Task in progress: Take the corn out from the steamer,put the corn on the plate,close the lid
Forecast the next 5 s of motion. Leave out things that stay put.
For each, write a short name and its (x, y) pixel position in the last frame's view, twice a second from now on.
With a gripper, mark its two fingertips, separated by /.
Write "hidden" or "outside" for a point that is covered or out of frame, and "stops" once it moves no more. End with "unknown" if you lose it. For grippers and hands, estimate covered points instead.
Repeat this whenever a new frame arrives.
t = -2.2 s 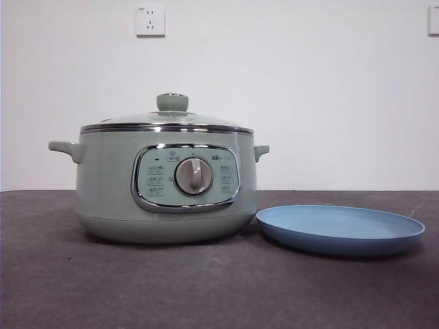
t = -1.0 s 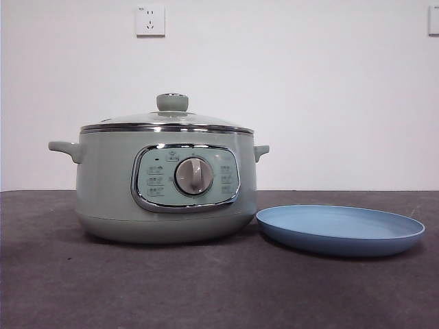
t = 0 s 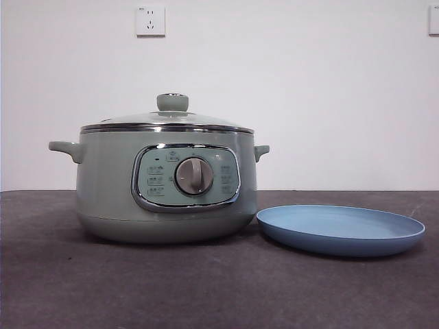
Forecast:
glass lid with knob: (167, 119) (167, 119) (167, 119) (167, 119) (167, 119) (167, 119) (167, 119) (167, 119) (163, 83) (159, 47) hidden
left gripper: outside outside outside (126, 27)/(165, 17) (154, 87)/(194, 77) (160, 109)/(199, 101) (162, 111)/(195, 106) (163, 111)/(189, 108) (158, 69)/(186, 66) (154, 26)/(182, 24) outside

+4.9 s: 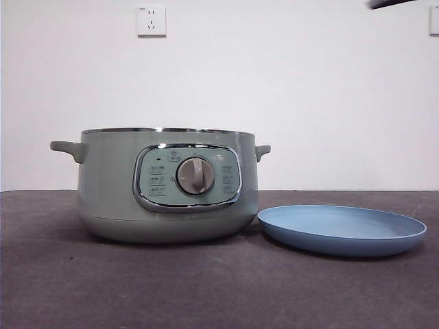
yellow corn cob: hidden hidden hidden hidden hidden (222, 46) (330, 84) (344, 200) (353, 221) stops
right gripper: (326, 0)/(368, 7) (226, 7)/(277, 47) (160, 65)/(216, 93) (147, 167)/(198, 175) (159, 137)/(190, 138) (197, 51)/(228, 44) (303, 93)/(333, 80) (314, 199)/(340, 192) (322, 213)/(354, 209) (317, 147)/(378, 161) (351, 36)/(417, 62)

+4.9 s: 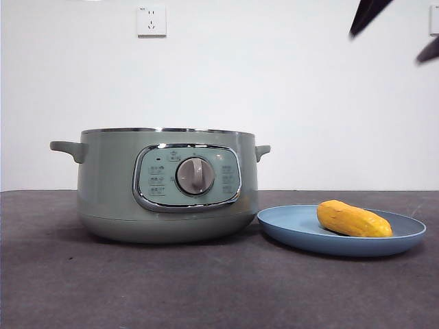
glass lid with knob: hidden (138, 43) (166, 92) (167, 117) stops
left gripper: outside (126, 21)/(160, 16) (157, 79)/(186, 75) (161, 107)/(189, 104) (161, 109)/(189, 106) (159, 110)/(186, 107) (158, 110)/(185, 108) (153, 97)/(188, 91) (135, 57)/(178, 36) outside outside

